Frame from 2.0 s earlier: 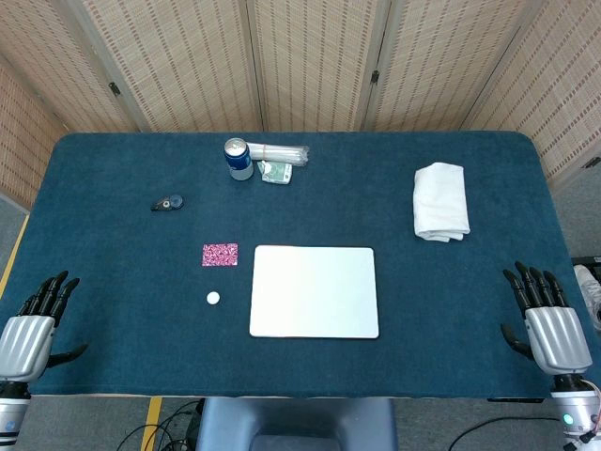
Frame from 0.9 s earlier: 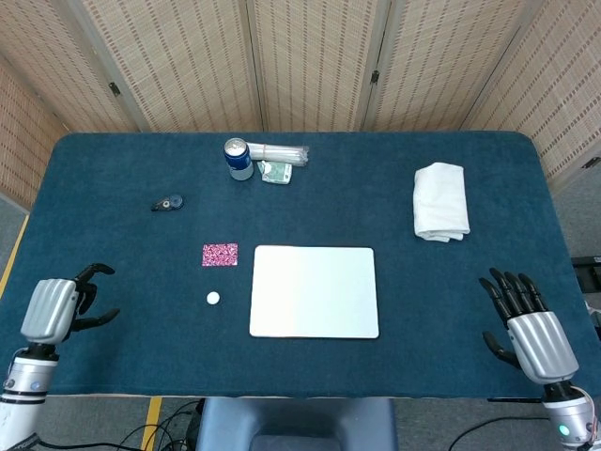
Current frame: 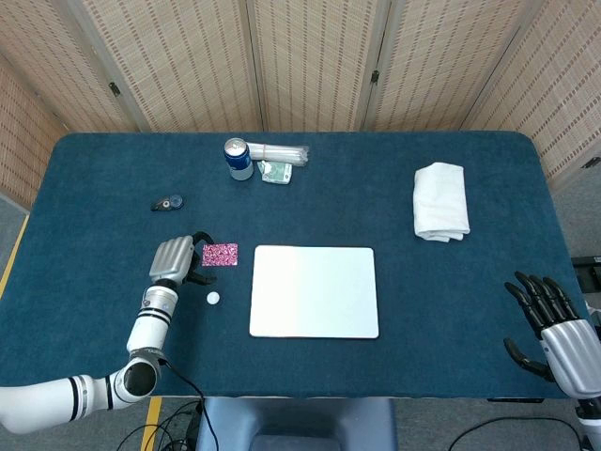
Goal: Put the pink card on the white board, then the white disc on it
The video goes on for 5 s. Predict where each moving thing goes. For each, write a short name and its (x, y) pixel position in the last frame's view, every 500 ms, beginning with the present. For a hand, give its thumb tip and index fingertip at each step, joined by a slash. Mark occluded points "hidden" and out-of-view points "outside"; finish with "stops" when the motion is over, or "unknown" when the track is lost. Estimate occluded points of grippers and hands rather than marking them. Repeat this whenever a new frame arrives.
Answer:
pink patterned card: (220, 255) (220, 255) (220, 255) (220, 255) (220, 255) (219, 256) (226, 259) (254, 270) (299, 294) (310, 292) (310, 292)
left robot hand: (215, 279)/(212, 243) (222, 267)/(219, 234) (230, 269)/(227, 241) (224, 270)/(221, 243) (223, 269)/(218, 244) (221, 269)/(217, 245) (228, 272)/(225, 248) (255, 283)/(252, 258) (297, 307)/(297, 277) (299, 303)/(298, 265) (257, 305)/(255, 280)
right robot hand: (506, 339)/(506, 284) (507, 335)/(508, 279) (509, 335)/(510, 279) (508, 335)/(508, 278) (508, 334)/(509, 278) (506, 334)/(507, 278) (507, 337)/(508, 281) (518, 348)/(522, 292) (543, 369)/(555, 312) (545, 366)/(558, 310) (531, 368)/(538, 313)

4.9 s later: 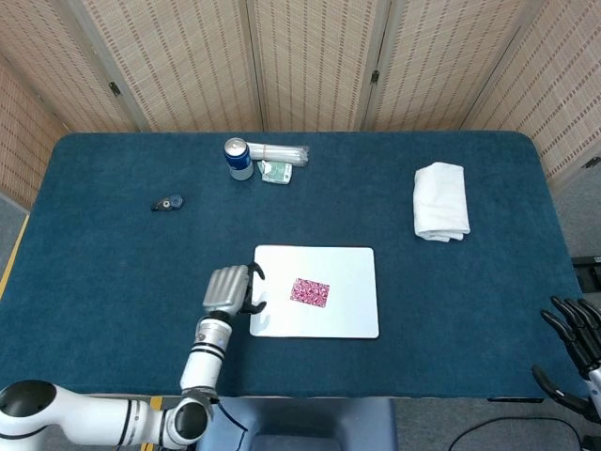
small white disc: hidden (213, 298) (213, 298) (213, 298) (212, 297) (221, 296) (274, 294) (301, 292) (314, 290) (308, 291) (305, 292)
left robot hand: (265, 303)/(263, 278) (225, 310)/(222, 287) (219, 307)/(215, 288) (217, 306)/(213, 289) (217, 305)/(212, 289) (225, 304)/(221, 288) (277, 303)/(274, 287) (303, 301)/(301, 285) (315, 299)/(314, 282) (309, 299)/(308, 283) (307, 301)/(305, 285)
right robot hand: (534, 366)/(542, 312) (518, 373)/(520, 319) (517, 370)/(518, 315) (515, 368)/(516, 314) (515, 366)/(516, 313) (516, 365)/(516, 312) (537, 366)/(548, 312) (562, 365)/(581, 311) (577, 363)/(599, 310) (574, 365)/(599, 311) (571, 365)/(599, 310)

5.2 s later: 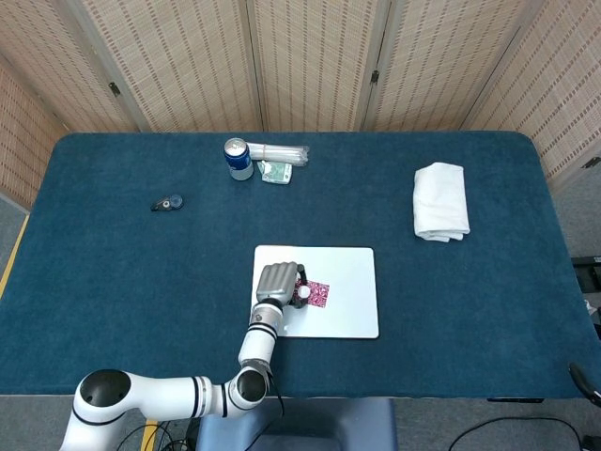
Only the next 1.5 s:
left robot hand: (306, 301)/(304, 284) (316, 307)/(316, 278) (251, 306)/(256, 248) (110, 315)/(102, 254)
right robot hand: (571, 365)/(599, 309) (567, 366)/(592, 309) (556, 359)/(576, 303) (505, 340)/(505, 287)

